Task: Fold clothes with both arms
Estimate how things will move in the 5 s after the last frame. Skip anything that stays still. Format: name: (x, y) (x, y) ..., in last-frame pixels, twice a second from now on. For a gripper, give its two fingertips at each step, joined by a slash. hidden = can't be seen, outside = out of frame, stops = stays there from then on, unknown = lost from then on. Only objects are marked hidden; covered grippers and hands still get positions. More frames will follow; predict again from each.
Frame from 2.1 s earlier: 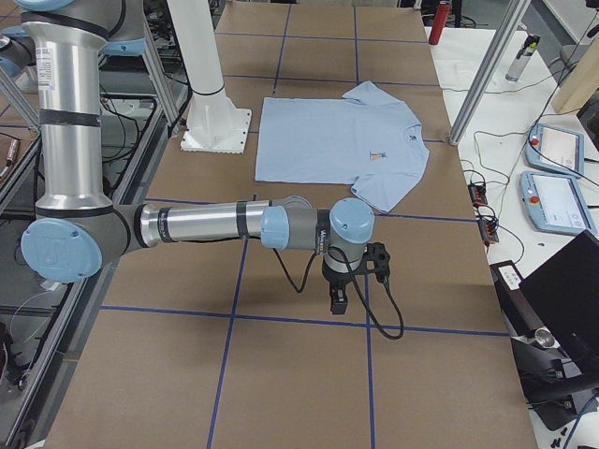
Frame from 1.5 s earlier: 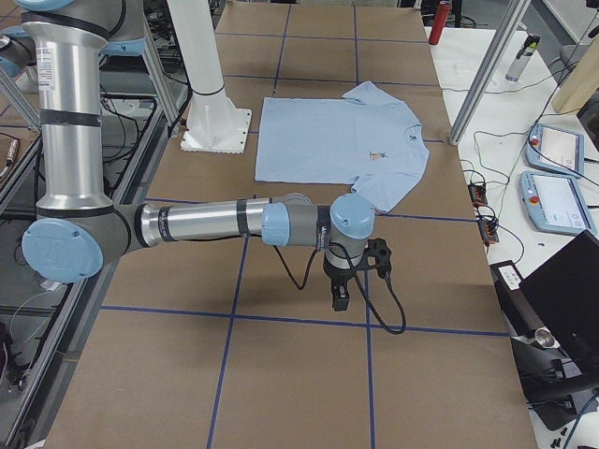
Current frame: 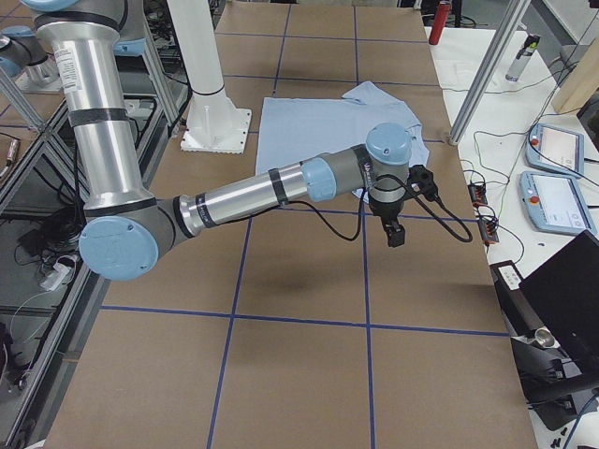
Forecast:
robot's right gripper: (379, 214)/(393, 241) (397, 183)/(408, 208) (408, 172)/(413, 192) (401, 191)/(404, 206) (393, 200)/(395, 212) (386, 202)/(388, 212) (386, 205)/(386, 206) (388, 186)/(388, 186) (385, 152)/(385, 152) (382, 145)/(382, 145) (378, 141)/(378, 144)

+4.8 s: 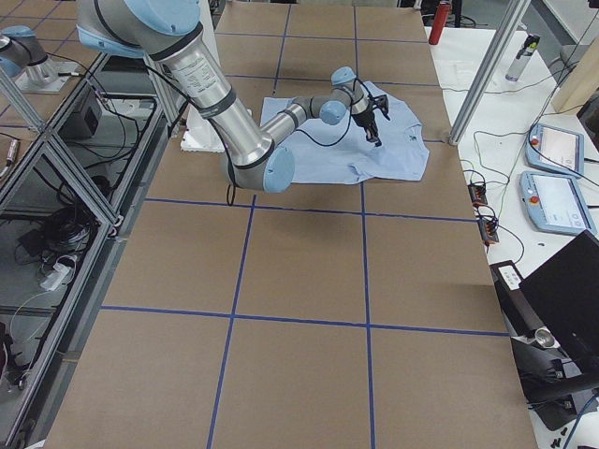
robot's left gripper: outside outside outside (371, 13)/(368, 19) (379, 47)/(378, 52) (375, 69)/(376, 73) (369, 77)/(370, 81) (368, 80)/(369, 84) (367, 82)/(368, 85) (366, 85)/(367, 86) (371, 88)/(371, 88)
robot's right gripper: (380, 145)/(380, 145) (379, 127)/(380, 136) (394, 111)/(398, 127) (406, 135)/(417, 155) (406, 165)/(417, 188) (404, 171)/(415, 195) stops

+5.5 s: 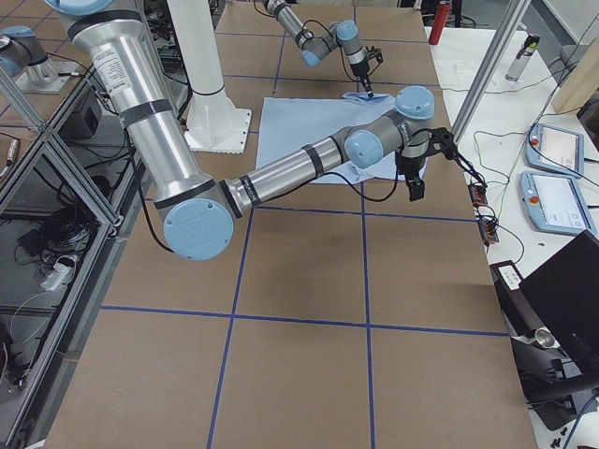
robot's left gripper: (370, 98)/(370, 99) (371, 109)/(371, 109) (374, 112)/(374, 113) (370, 105)/(373, 113) (354, 88)/(355, 97) (325, 85)/(325, 91) (293, 90)/(295, 95) (274, 97)/(276, 102) (269, 98)/(271, 103) (265, 99)/(267, 104) (265, 99)/(266, 104)
robot's right gripper: (403, 175)/(413, 199) (402, 175)/(413, 199) (402, 175)/(412, 199) (400, 174)/(411, 197) (383, 167)/(390, 191) (336, 155)/(337, 178) (299, 148)/(294, 168) (288, 148)/(281, 167) stops

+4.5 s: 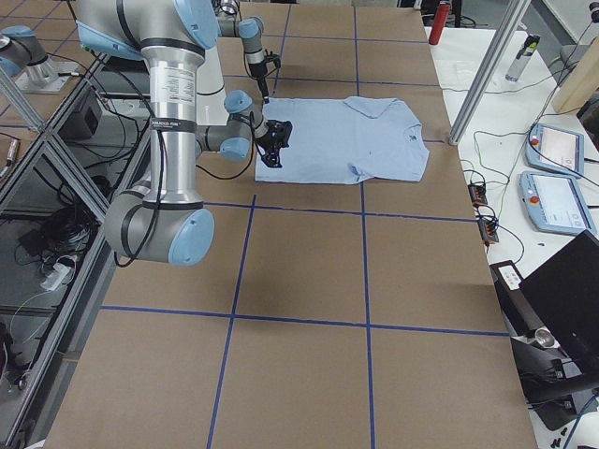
robot's right gripper: (287, 148)/(281, 166) (287, 147)/(281, 166) (287, 147)/(280, 166) (278, 155)/(272, 169) (270, 163)/(264, 175) (269, 169)/(264, 181) (266, 171)/(262, 180) (264, 171)/(260, 180) (263, 172)/(259, 181) (262, 176)/(260, 181) (263, 177)/(263, 177)

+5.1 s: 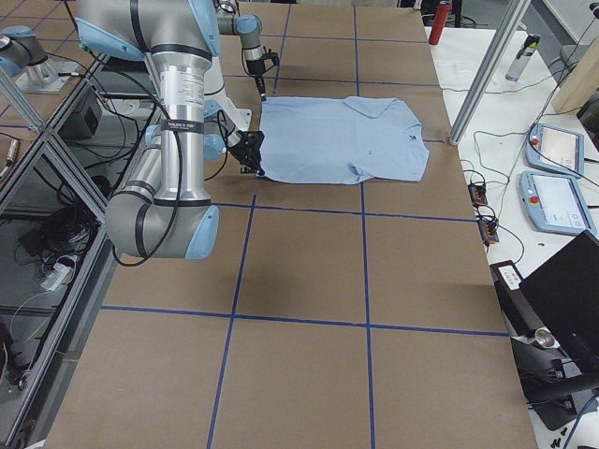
light blue t-shirt: (341, 139) (333, 134) (327, 128) (340, 129) (353, 129) (358, 130) (358, 132) stops
robot's left gripper: (264, 102)/(264, 102) (257, 76)/(257, 76) (265, 53)/(265, 53) (300, 43)/(300, 43) (336, 48)/(336, 48) (360, 65)/(360, 65) (373, 86)/(373, 86) (374, 91)/(374, 91) (374, 88)/(375, 93) (349, 83)/(350, 91) (325, 91)/(325, 98)
robot's right gripper: (263, 176)/(263, 176) (259, 148)/(259, 149) (264, 125)/(264, 125) (299, 112)/(299, 112) (351, 121)/(351, 121) (386, 138)/(386, 138) (392, 157)/(391, 157) (386, 161)/(386, 161) (385, 155)/(385, 162) (379, 140)/(380, 156) (375, 138)/(377, 155)

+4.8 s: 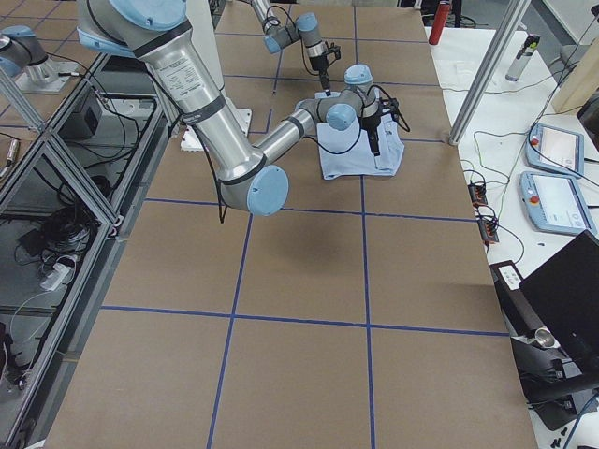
light blue t-shirt: (358, 136) (358, 136) (358, 136) (358, 136) (356, 131) (356, 122) (361, 108) (369, 100) stops
robot's left gripper: (332, 87)/(332, 95) (322, 94)/(322, 99) (321, 94)/(321, 99) (319, 96)/(320, 100) (319, 97)/(319, 97) (332, 82)/(332, 82) (367, 66)/(367, 66) (398, 59)/(398, 60) (395, 52)/(394, 58) (387, 53)/(385, 63) (385, 57)/(383, 66)
robot's right gripper: (376, 138)/(377, 155) (375, 137)/(377, 154) (375, 138)/(377, 155) (374, 139)/(376, 155) (374, 139)/(375, 156) (373, 139)/(375, 156) (373, 139)/(375, 156) (373, 138)/(374, 154) (371, 127)/(370, 144) (368, 113)/(363, 127) (364, 118)/(361, 128)

